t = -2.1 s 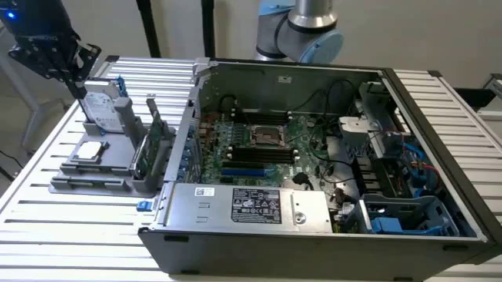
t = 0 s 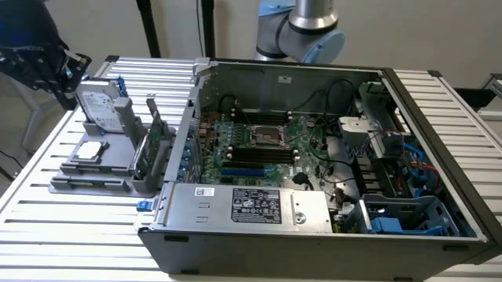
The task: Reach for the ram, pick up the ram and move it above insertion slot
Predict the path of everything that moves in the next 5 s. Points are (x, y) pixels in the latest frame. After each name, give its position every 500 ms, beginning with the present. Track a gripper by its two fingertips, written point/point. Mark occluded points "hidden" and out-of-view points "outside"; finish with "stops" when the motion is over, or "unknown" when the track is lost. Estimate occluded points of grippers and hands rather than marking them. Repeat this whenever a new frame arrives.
gripper: (74, 107)/(73, 107) (67, 115)/(67, 115) (63, 119)/(63, 119) stops

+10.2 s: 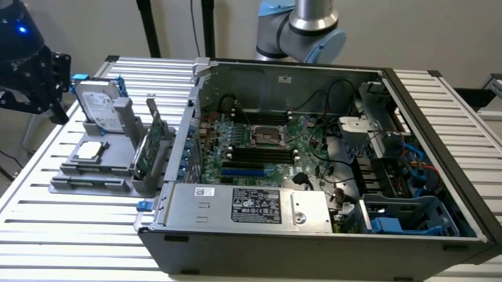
gripper: (63, 123)/(63, 123) (64, 124)/(63, 124) (64, 125)/(64, 125) (64, 126)/(64, 126) (66, 124)/(62, 130) (69, 124)/(60, 138) (70, 130)/(59, 147) (70, 136)/(60, 154) (72, 140)/(63, 158) (74, 144)/(65, 161) (76, 147)/(67, 165)

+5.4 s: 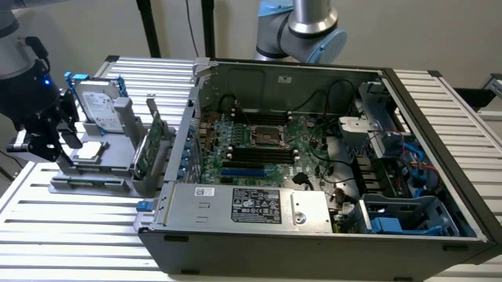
gripper: (77, 150)/(69, 167) (79, 153)/(71, 171) (81, 156)/(73, 174) (83, 159)/(75, 177) (85, 162)/(77, 180) (87, 165)/(79, 183) (89, 168)/(81, 185) (91, 171)/(83, 188) (92, 174)/(85, 191) (94, 176)/(87, 193) (95, 178)/(88, 195)

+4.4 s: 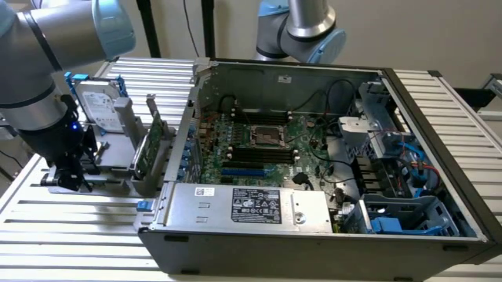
green RAM stick: (89, 183) (89, 183) (89, 183) (89, 183) (89, 183) (89, 183) (89, 182) (89, 182) (89, 182) (85, 176) (80, 170)
gripper: (94, 176)/(87, 193) (95, 178)/(88, 195) (94, 181)/(90, 192) (94, 184)/(92, 189) (95, 184)/(93, 189) (95, 184)/(93, 188) (95, 185)/(94, 187) (95, 185)/(95, 187) (94, 184)/(94, 186) (92, 181)/(91, 182) (87, 174)/(86, 176)

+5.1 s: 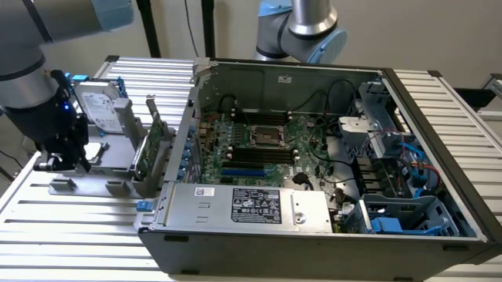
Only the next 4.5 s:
green RAM stick: (79, 168) (81, 161) (82, 153) (83, 146) (85, 138) (95, 131) (106, 123) (116, 116) (131, 114) (147, 112)
gripper: (86, 173)/(85, 174) (82, 165)/(81, 167) (83, 157)/(83, 159) (89, 149)/(88, 151) (95, 140)/(95, 141) (103, 130)/(103, 132) (115, 122)/(114, 123) (129, 117)/(128, 118) (145, 115)/(144, 116) (160, 113)/(160, 115)

